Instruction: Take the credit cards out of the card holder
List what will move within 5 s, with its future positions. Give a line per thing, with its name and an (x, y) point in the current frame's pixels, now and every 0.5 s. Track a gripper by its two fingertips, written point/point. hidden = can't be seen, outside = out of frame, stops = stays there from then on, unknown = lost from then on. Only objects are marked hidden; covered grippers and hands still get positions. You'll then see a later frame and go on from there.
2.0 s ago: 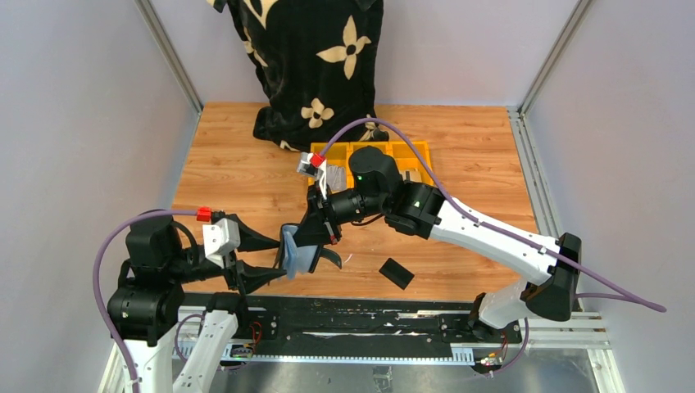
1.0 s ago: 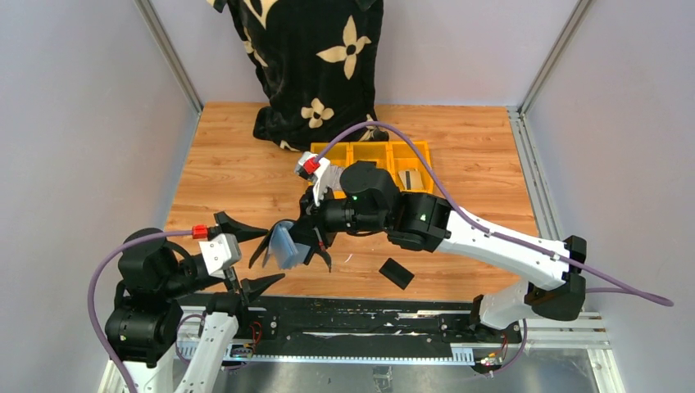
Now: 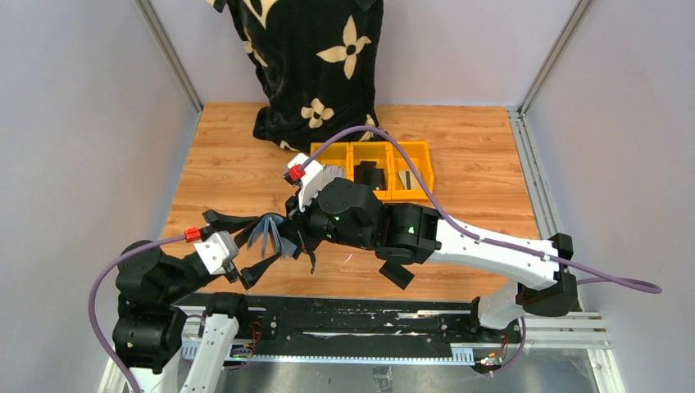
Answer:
black card holder with clear sleeves: (278, 237) (281, 237) (286, 247) (289, 250) (289, 259) (288, 258) (285, 247) (289, 245) (298, 256) (303, 262) (303, 260)
silver credit card: hidden hidden hidden hidden hidden hidden hidden (277, 243) (284, 251) (289, 256) (290, 255)
gold credit card: hidden hidden hidden (295, 257) (294, 266) (292, 265) (290, 252) (294, 250) (306, 265) (311, 274) (314, 273)
robot's left gripper: (258, 216)/(280, 251) (256, 216)/(277, 249) (266, 229)/(281, 264) (264, 231)/(273, 249) (269, 237)/(279, 261) (275, 248)/(277, 252) (271, 238)/(273, 242) (277, 237)/(279, 241) (287, 235)/(290, 257) (293, 245)/(289, 270) (291, 244)/(288, 276)
robot's right gripper: (276, 229)/(276, 229) (284, 231)/(284, 231) (284, 245)/(284, 245) (293, 246)/(293, 246) (291, 262)/(291, 262) (307, 263)/(308, 240) (291, 247)/(298, 213) (287, 256)/(286, 242) (305, 265)/(305, 264) (309, 273)/(308, 272) (312, 272)/(312, 272)

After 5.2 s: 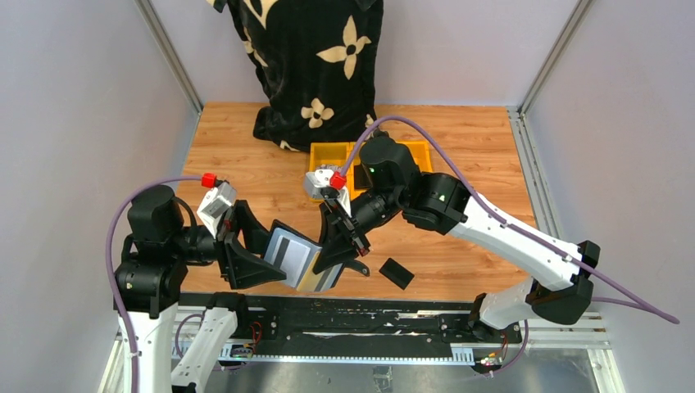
black card holder with clear sleeves: (303, 258) (301, 263) (299, 265) (299, 261) (295, 242) (291, 226) (292, 226) (290, 231) (288, 239) (282, 243) (277, 244)
silver credit card: (290, 254) (286, 262) (285, 265) (285, 259) (284, 241) (283, 227) (283, 227) (279, 231) (280, 241) (281, 247) (281, 247)
gold credit card: (315, 271) (313, 268) (311, 270) (311, 265) (311, 244) (311, 226) (311, 227) (309, 231) (311, 237) (307, 236) hidden
robot's left gripper: (290, 250)/(286, 273) (289, 260)/(287, 268) (290, 258)/(288, 273) (289, 265)/(289, 266) (285, 229)/(286, 230) (289, 224)/(290, 225) (290, 225)/(291, 226) (293, 226)/(296, 235) (295, 239)/(295, 244) stops
robot's right gripper: (313, 269)/(312, 268) (309, 264)/(309, 264) (308, 270)/(308, 270) (309, 276)/(304, 265) (317, 214)/(323, 199) (299, 233)/(301, 224) (296, 227)/(296, 226) (289, 231)/(289, 231) (295, 237)/(295, 237) stops

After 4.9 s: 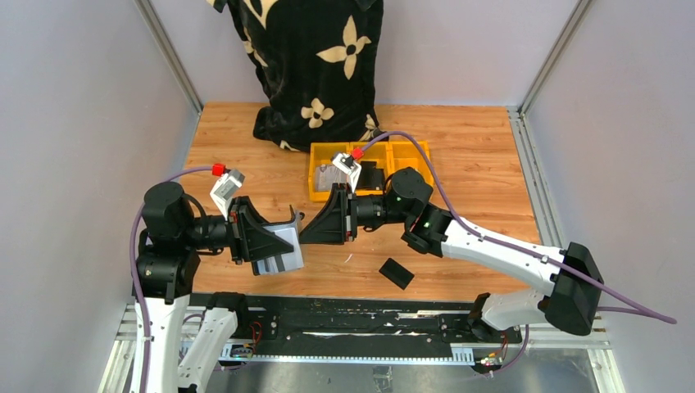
black card holder with clear sleeves: (276, 245) (281, 241) (283, 238) (284, 239) (287, 241) (288, 239) (287, 237) (285, 231) stops
silver credit card: (280, 248) (282, 245) (282, 243) (286, 243) (292, 244) (295, 242) (310, 234) (334, 204) (342, 168) (333, 172) (331, 176)
robot's left gripper: (294, 244)/(294, 246) (294, 239)/(294, 241) (293, 238)/(294, 239) (293, 238)/(293, 243) (293, 243)/(293, 246) (293, 241)/(293, 244) (293, 239)/(293, 241) (290, 229)/(290, 232) (287, 227)/(288, 229) stops
robot's right gripper: (299, 239)/(299, 235) (305, 243)/(305, 237) (296, 249)/(296, 242) (294, 247)/(294, 247) (305, 246)/(305, 246) (301, 249)/(300, 244) (316, 236)/(316, 236) (355, 196)/(355, 196) (344, 168)/(344, 168) (327, 163)/(329, 164) (323, 159)/(339, 160)

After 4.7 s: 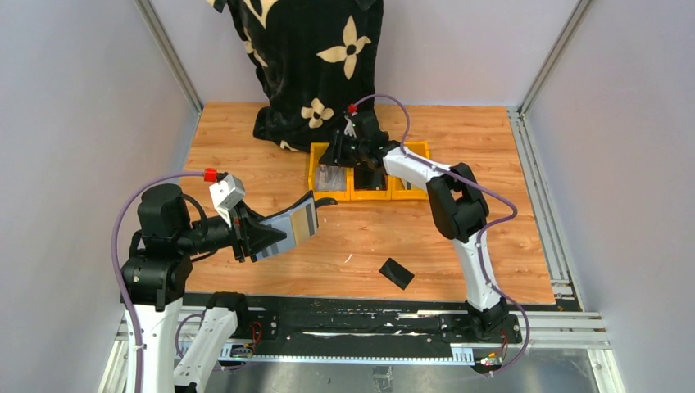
black card holder with clear sleeves: (285, 227) (285, 227) (286, 218) (285, 213) (285, 210) (286, 216) (291, 235) (295, 251) (296, 255) (297, 259) (300, 268)
gold credit card: (303, 223) (301, 224) hidden hidden (297, 211) (297, 211) (298, 227) (297, 243) (296, 247) (293, 256) (293, 266)
robot's left gripper: (286, 230)/(287, 233) (282, 231)/(283, 234) (278, 217)/(279, 220) (277, 212)/(278, 215) (279, 213)/(280, 215) (273, 210)/(287, 243) (284, 221)/(291, 253) (294, 250)/(294, 250) (291, 236)/(291, 236) (292, 241)/(293, 261) (295, 254)/(295, 263)
robot's right gripper: (320, 161)/(328, 163) (328, 158)/(343, 155) (316, 240)/(314, 219) (294, 253)/(292, 222) (297, 222)/(301, 201) (306, 208)/(306, 208) (299, 249)/(299, 248) (298, 265)/(297, 257) (302, 242)/(302, 242) (293, 241)/(293, 240) (296, 260)/(296, 260)

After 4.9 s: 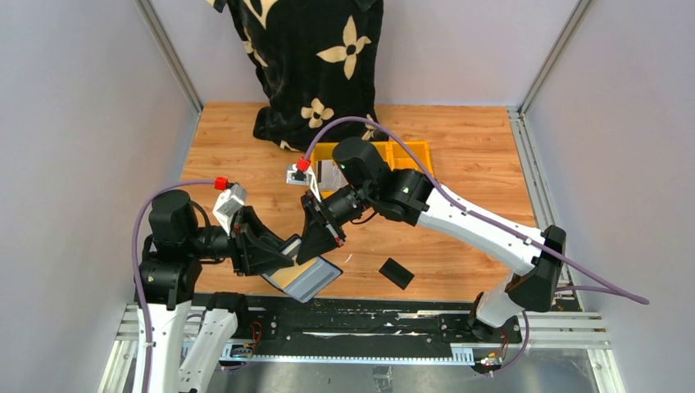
black card holder with clear sleeves: (301, 270) (298, 250) (296, 229) (295, 225) (293, 225) (290, 224) (293, 221) stops
gold credit card: (293, 268) (293, 249) (292, 230) (292, 226) (294, 226) (295, 227) (297, 225) stops
robot's left gripper: (295, 252)/(294, 261) (295, 260)/(295, 260) (294, 226)/(294, 226) (293, 212)/(293, 212) (292, 212)/(292, 212) (294, 216)/(294, 218) (294, 216)/(294, 216) (293, 213)/(293, 213) stops
robot's right gripper: (297, 260)/(297, 260) (297, 260)/(296, 257) (318, 215)/(322, 204) (303, 227)/(306, 223) (296, 219)/(296, 218) (298, 224)/(298, 224) (306, 228)/(306, 228) (306, 229)/(306, 229) (314, 234)/(314, 234) (311, 226)/(306, 224) (302, 224)/(302, 224)

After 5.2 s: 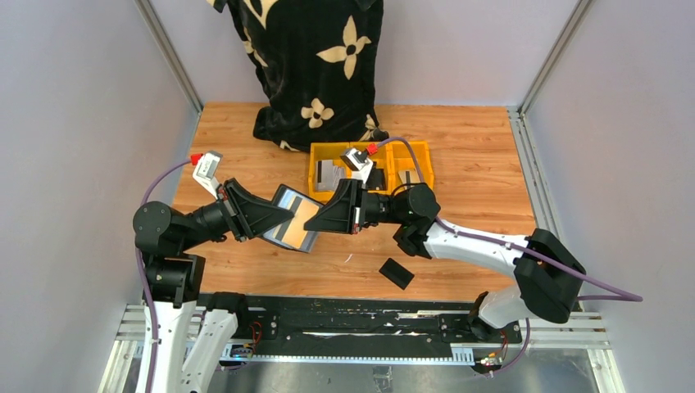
black card holder with clear sleeves: (292, 218) (294, 216) (286, 213) (279, 224) (287, 235) (290, 243) (294, 248) (299, 236) (316, 247) (309, 248) (309, 244)
gold credit card: (299, 223) (305, 227) (347, 201) (403, 155) (409, 168) (409, 176) stops
robot's left gripper: (292, 209)/(293, 210) (292, 208)/(292, 208) (279, 202)/(279, 203) (277, 218)/(278, 218) (282, 230)/(282, 230) (285, 239)/(285, 240) (286, 244)/(286, 244) (304, 232)/(304, 232) (325, 240)/(325, 241) (313, 220)/(317, 239) (266, 187)/(288, 204)
robot's right gripper: (304, 226)/(304, 226) (309, 230)/(309, 230) (350, 204)/(350, 204) (413, 158)/(413, 158) (409, 165)/(409, 165) (399, 158)/(415, 159) (332, 213)/(339, 193) (334, 223)/(344, 205) (382, 195)/(402, 191) (408, 187)/(434, 187) (479, 202)/(512, 214)

